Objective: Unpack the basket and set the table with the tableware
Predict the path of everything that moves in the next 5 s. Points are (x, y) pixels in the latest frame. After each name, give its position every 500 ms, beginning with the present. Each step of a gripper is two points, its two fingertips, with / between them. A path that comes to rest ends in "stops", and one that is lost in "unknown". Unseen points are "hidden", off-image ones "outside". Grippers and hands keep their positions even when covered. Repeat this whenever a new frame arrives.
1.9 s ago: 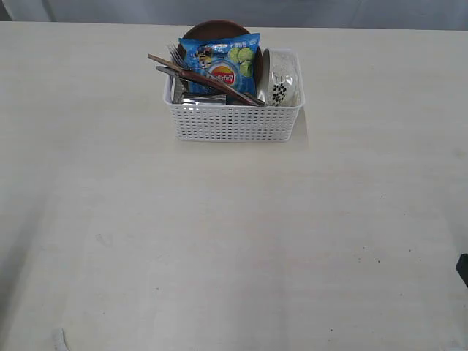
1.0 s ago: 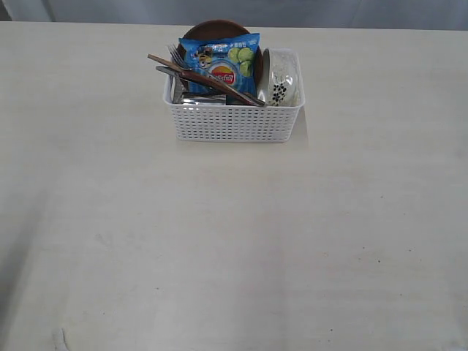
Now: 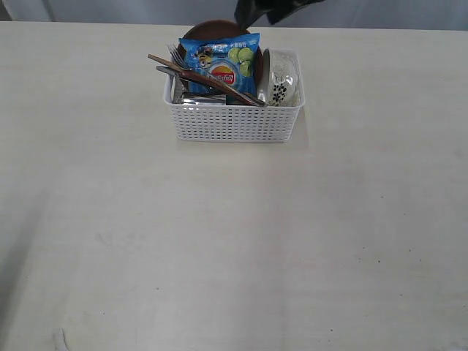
metal fork: (215, 78) (215, 78) (215, 78) (215, 79) (210, 82) (185, 94) (160, 106) (126, 162) (145, 196) (157, 216) (157, 216)
robot's right gripper: (233, 26)/(264, 22) (197, 73)/(221, 65) (206, 87)/(228, 77) (211, 97)/(227, 89) (220, 91)/(221, 91) (220, 58)/(221, 57) (208, 49)/(210, 48) (121, 183)/(123, 183) (151, 212)/(153, 212) (152, 224)/(163, 225) (146, 185)/(180, 175)

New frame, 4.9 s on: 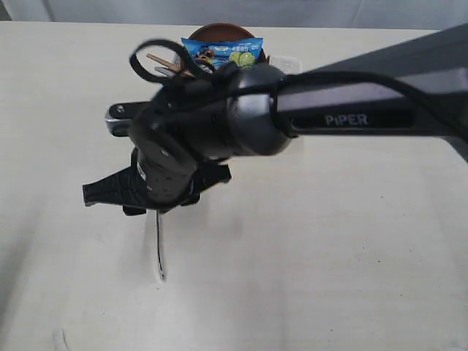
red-brown wooden spoon: hidden (219, 94) (219, 94) (219, 94) (219, 94) (219, 94) (219, 94) (219, 94) (220, 93) (221, 91) (208, 71)
robot's right gripper: (138, 206)/(172, 200) (175, 75)/(210, 65) (184, 96)/(209, 80) (189, 99)/(210, 80) (210, 87)/(211, 86) (211, 67)/(211, 67) (179, 90)/(202, 68) (187, 90)/(208, 68) (197, 85)/(202, 78) (194, 60)/(199, 55) (185, 5)/outside

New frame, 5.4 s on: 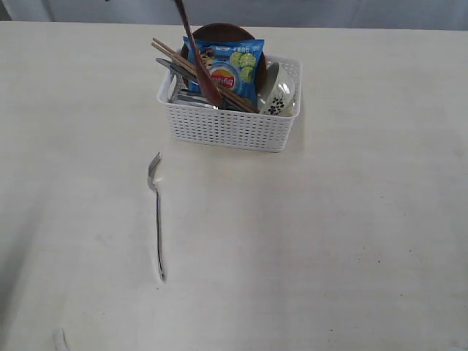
red-brown wooden spoon: (198, 56) (201, 112) (203, 169) (208, 215) (222, 209) (225, 206) stops
robot's right gripper: outside (168, 137)/(177, 135) (174, 166)/(181, 164) (188, 168)/(195, 166) (179, 162)/(204, 153) (169, 56)/(195, 43) (182, 93)/(204, 73) (200, 86)/(210, 77) (180, 85)/(202, 66) (187, 88)/(205, 67) (196, 90)/(205, 79)

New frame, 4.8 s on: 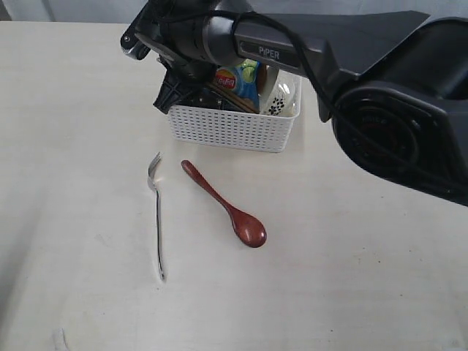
wooden chopstick: (205, 77) (207, 78) (211, 73) (213, 58) (214, 43) (215, 28) (238, 127) (251, 180) (248, 170) (250, 191) (250, 191)
robot's right gripper: (192, 93)/(209, 72) (201, 85)/(204, 80) (196, 64)/(200, 59) (184, 26)/(187, 23) (180, 8)/(183, 4) outside (165, 79)/(170, 77) (214, 164)/(216, 160) (222, 152)/(225, 148) (203, 131)/(217, 114) (180, 84)/(201, 65)

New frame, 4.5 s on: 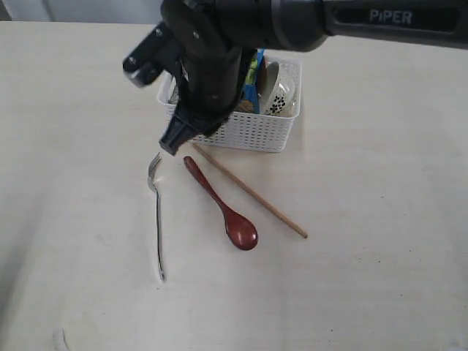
robot's right gripper: (203, 131)/(217, 114) (180, 84)/(201, 65) (187, 91)/(205, 71) (200, 83)/(200, 83) (202, 58)/(202, 58) (168, 81)/(188, 58) (184, 92)/(200, 66) (199, 80)/(199, 79) (194, 58)/(194, 58) (210, 56)/(230, 40) (312, 46)/(340, 43)

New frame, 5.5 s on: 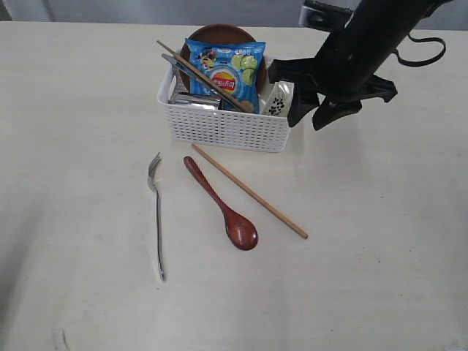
white plastic basket: (230, 105) (230, 105) (231, 105) (231, 105) (244, 108) (328, 121) (336, 138) (344, 155) stops
wooden chopstick: (207, 80) (207, 80) (207, 80) (207, 80) (214, 84) (295, 94) (300, 115) (305, 135) stops
metal knife: (205, 86) (205, 86) (205, 86) (205, 86) (215, 90) (295, 100) (300, 121) (306, 143) stops
blue chips bag: (224, 75) (224, 75) (225, 75) (225, 75) (233, 79) (315, 89) (317, 107) (319, 125) stops
brown plate: (223, 64) (223, 64) (223, 64) (223, 64) (230, 68) (312, 78) (313, 97) (314, 116) stops
white patterned bowl: (277, 91) (277, 91) (278, 91) (276, 91) (289, 93) (371, 105) (375, 122) (380, 140) stops
shiny steel cup: (198, 105) (198, 105) (199, 105) (199, 105) (212, 111) (291, 123) (296, 145) (301, 167) stops
robot's right gripper: (289, 122)/(314, 125) (283, 113)/(308, 118) (295, 110)/(320, 115) (291, 117)/(316, 122) (311, 117)/(312, 118) (395, 135)/(396, 135) (413, 170)/(415, 170) (405, 174)/(437, 172) (431, 107)/outside (287, 130)/(310, 103) (279, 137)/(297, 109)

